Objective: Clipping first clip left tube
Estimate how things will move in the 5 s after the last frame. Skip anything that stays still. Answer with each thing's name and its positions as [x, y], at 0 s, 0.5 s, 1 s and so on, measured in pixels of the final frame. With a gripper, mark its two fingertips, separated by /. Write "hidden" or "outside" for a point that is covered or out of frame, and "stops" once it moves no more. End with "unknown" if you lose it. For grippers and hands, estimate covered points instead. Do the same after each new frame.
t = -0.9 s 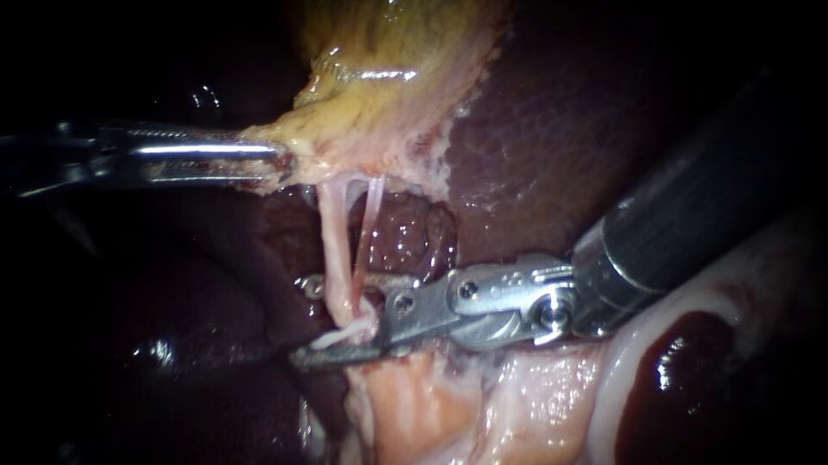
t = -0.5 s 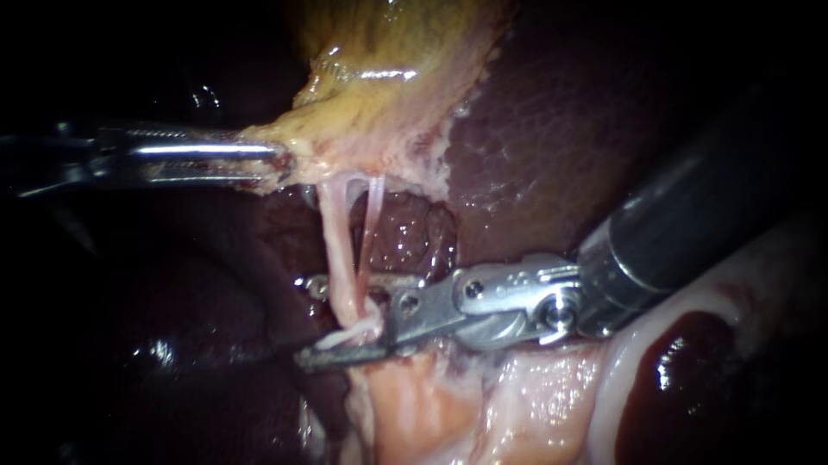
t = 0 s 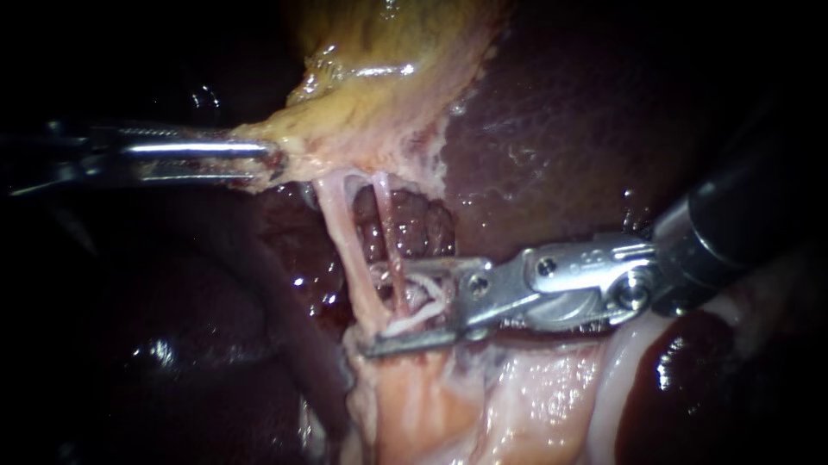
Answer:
white surgical clip: [409, 301] [454, 287] [455, 284] [436, 295] [409, 304] [380, 300] [342, 330] [331, 374] [328, 371] [325, 367] [323, 366]
thick pale pink tube: [348, 252] [347, 251] [345, 251] [344, 251] [343, 250] [339, 250] [331, 258] [322, 278] stops
right gripper: [371, 270]/[361, 349] [411, 256]/[402, 332] [408, 250]/[400, 332] [389, 261]/[381, 344] [367, 272]/[357, 351] [339, 269]/[329, 343] [297, 299]/[288, 375] [281, 343]/[277, 418] [279, 349]/[276, 402] [276, 355]/[276, 387] [274, 359]/[276, 377]

